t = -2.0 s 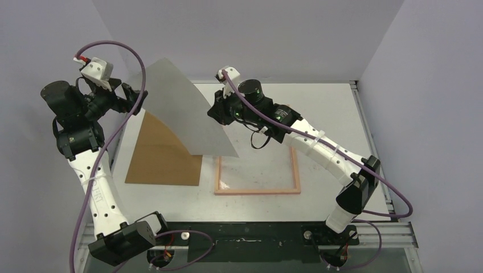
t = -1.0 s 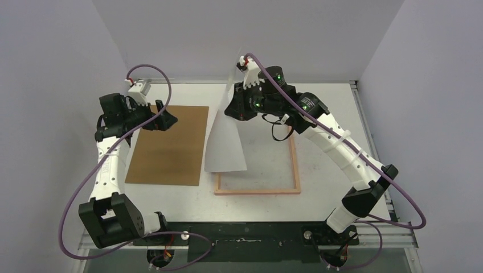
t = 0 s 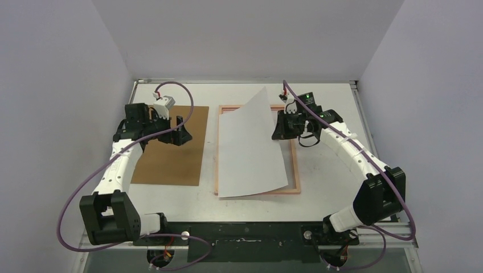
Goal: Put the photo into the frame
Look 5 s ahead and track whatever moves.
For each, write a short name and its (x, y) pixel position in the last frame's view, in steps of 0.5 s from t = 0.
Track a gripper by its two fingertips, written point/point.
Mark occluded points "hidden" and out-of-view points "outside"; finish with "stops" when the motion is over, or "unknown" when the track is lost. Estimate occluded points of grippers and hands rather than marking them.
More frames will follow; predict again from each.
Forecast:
robot's left gripper: (175, 132)/(192, 137) (177, 135)/(193, 140) (176, 136)/(193, 141) (176, 138)/(193, 142) (177, 137)/(193, 142) (177, 137)/(193, 142) (176, 135)/(192, 140) (135, 125)/(156, 125) (113, 144)/(129, 143) (115, 151)/(124, 151) (120, 149)/(128, 149)
robot's right gripper: (273, 138)/(274, 137) (274, 135)/(275, 135) (279, 137)/(280, 137) (280, 137)/(281, 137) (278, 136)/(279, 136) (275, 137)/(283, 138) (276, 135)/(295, 137) (230, 132)/(251, 127) (197, 152)/(217, 148) stops

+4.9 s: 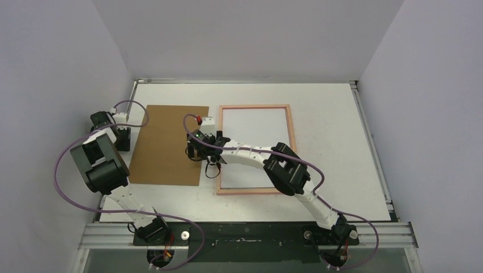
brown backing board: (170, 144) (170, 144) (170, 144) (171, 143) (174, 143) (179, 144) (183, 144) (191, 145) (197, 144) (200, 144) (202, 143)
robot's left gripper: (120, 150)/(128, 150) (124, 150)/(129, 150) (126, 150)/(130, 150) (134, 150)/(136, 150) (137, 150)/(139, 150) (142, 149)/(142, 150) (147, 149)/(147, 149) (156, 148)/(157, 148) (163, 148)/(163, 148) (166, 149)/(167, 149) (167, 149)/(168, 150)
robot's right gripper: (194, 150)/(213, 148) (192, 149)/(212, 149) (185, 150)/(205, 150) (186, 148)/(205, 149) (188, 146)/(207, 148) (191, 147)/(210, 150) (194, 146)/(213, 150) (203, 149)/(222, 153) (212, 144)/(231, 149) (217, 140)/(235, 146) (223, 137)/(241, 143)

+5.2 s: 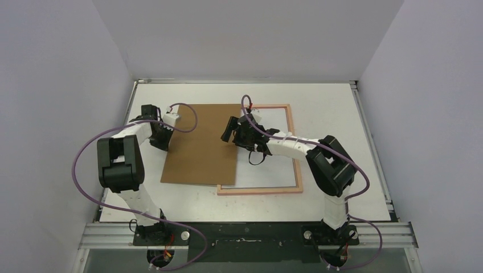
brown backing board: (204, 143) (204, 143) (204, 143) (204, 143) (200, 142) (197, 140) (194, 136) (194, 114) (215, 77) (221, 95) (219, 134)
robot's left gripper: (167, 149)/(168, 150) (167, 149)/(168, 150) (167, 150)/(168, 150) (167, 150)/(168, 150) (165, 150)/(166, 151) (165, 151)/(166, 151) (168, 154)/(168, 155) (143, 132)/(158, 134) (137, 121)/(153, 120) (128, 102)/(145, 98) (116, 84)/(132, 77)
robot's right gripper: (222, 138)/(240, 143) (220, 139)/(238, 145) (220, 140)/(238, 145) (220, 141)/(236, 146) (218, 140)/(232, 146) (207, 135)/(215, 139) (211, 132)/(212, 132) (205, 114)/(207, 114) (224, 82)/(226, 81) (238, 102)/(239, 100) (236, 143)/(236, 141)

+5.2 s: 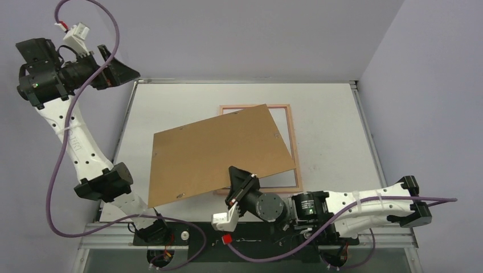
brown backing board: (218, 153) (225, 143) (224, 149) (229, 153) (229, 159) (228, 155) (222, 141) (209, 103) (201, 82) (202, 75) (202, 77)
robot's left gripper: (124, 76)/(140, 73) (183, 102)/(193, 108) (194, 105)/(202, 112) (210, 122)/(213, 125) (214, 121)/(214, 121) (212, 119)/(212, 119) (202, 108)/(202, 108) (181, 68)/(181, 68) (171, 57)/(171, 58) (162, 52)/(162, 52) (161, 56)/(161, 56)
robot's right gripper: (229, 167)/(229, 166) (233, 165)/(232, 165) (232, 174)/(231, 174) (239, 176)/(238, 175) (247, 181)/(246, 180) (255, 177)/(252, 171) (258, 175)/(256, 164) (241, 166)/(253, 146) (240, 127)/(260, 120) (235, 124)/(246, 122) (228, 118)/(235, 114)

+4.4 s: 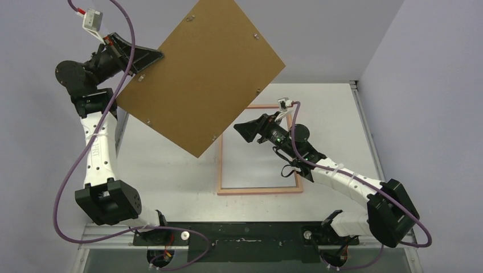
brown backing board: (202, 75) (202, 76) (201, 80) (209, 86) (244, 90) (261, 114) (259, 132) (260, 136) (260, 138) (259, 140) (257, 141)
robot's left gripper: (162, 52)/(162, 52) (162, 56)/(162, 56) (160, 61)/(160, 60) (161, 72)/(161, 70) (166, 96)/(175, 89) (172, 120)/(189, 120) (187, 136)/(201, 135) (187, 135)/(203, 134) (188, 135)/(203, 133) (194, 139)/(205, 138) (200, 142)/(211, 141)
robot's right gripper: (235, 125)/(247, 122) (230, 117)/(237, 114) (228, 107)/(230, 105) (233, 101)/(233, 101) (260, 92)/(261, 92) (278, 110)/(279, 111) (273, 121)/(274, 121) (273, 121)/(274, 121) (275, 126)/(275, 126) (273, 125)/(274, 126) (273, 129)/(274, 130)

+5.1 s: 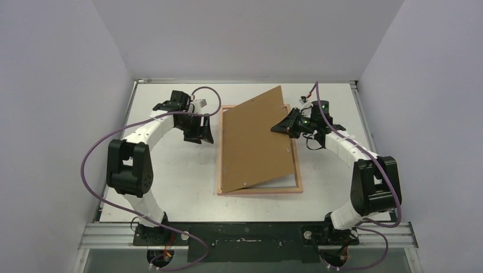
robot's left gripper: (202, 142)/(213, 142) (207, 144)/(215, 144) (212, 143)/(217, 143) (214, 147)/(218, 146) (215, 147)/(218, 147) (215, 148)/(217, 148) (213, 147)/(215, 147) (205, 142)/(213, 141) (168, 122)/(189, 125) (141, 121)/(164, 126) (153, 116)/(172, 130)
robot's right gripper: (272, 129)/(273, 130) (273, 127)/(274, 128) (273, 127)/(274, 128) (273, 128)/(273, 128) (272, 132)/(275, 134) (269, 137)/(286, 141) (274, 143)/(292, 145) (274, 136)/(294, 138) (268, 120)/(288, 123) (260, 126)/(280, 128) (269, 117)/(290, 121)

